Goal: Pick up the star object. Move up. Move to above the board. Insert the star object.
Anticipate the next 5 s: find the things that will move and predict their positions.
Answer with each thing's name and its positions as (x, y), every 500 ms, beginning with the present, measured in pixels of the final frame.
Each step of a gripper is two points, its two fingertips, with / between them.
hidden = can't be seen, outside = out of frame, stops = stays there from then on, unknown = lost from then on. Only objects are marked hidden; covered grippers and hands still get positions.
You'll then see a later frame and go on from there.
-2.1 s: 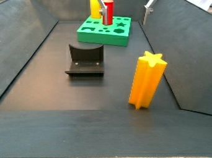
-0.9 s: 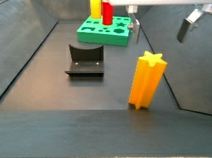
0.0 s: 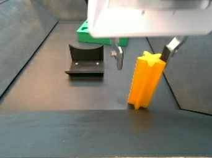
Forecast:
orange star peg: (146, 80) (146, 80) (143, 80) (144, 80) (146, 74) (152, 58) (160, 42) (168, 26) (166, 14) (151, 9) (138, 4)
gripper: (122, 67)/(160, 65) (123, 74)/(159, 72) (134, 74)/(151, 73) (135, 75)/(151, 74) (136, 68)/(153, 67) (141, 54)/(159, 53) (153, 31)/(173, 30) outside outside outside outside

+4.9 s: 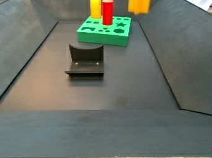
orange star peg: (139, 5) (132, 1) hidden hidden (124, 3) (125, 7) (124, 8) (122, 9) (121, 10) (120, 10) (120, 11)

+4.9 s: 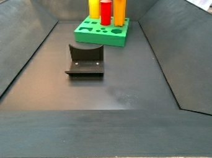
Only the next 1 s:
gripper: outside (118, 0)/(117, 2) (119, 6)/(118, 8)

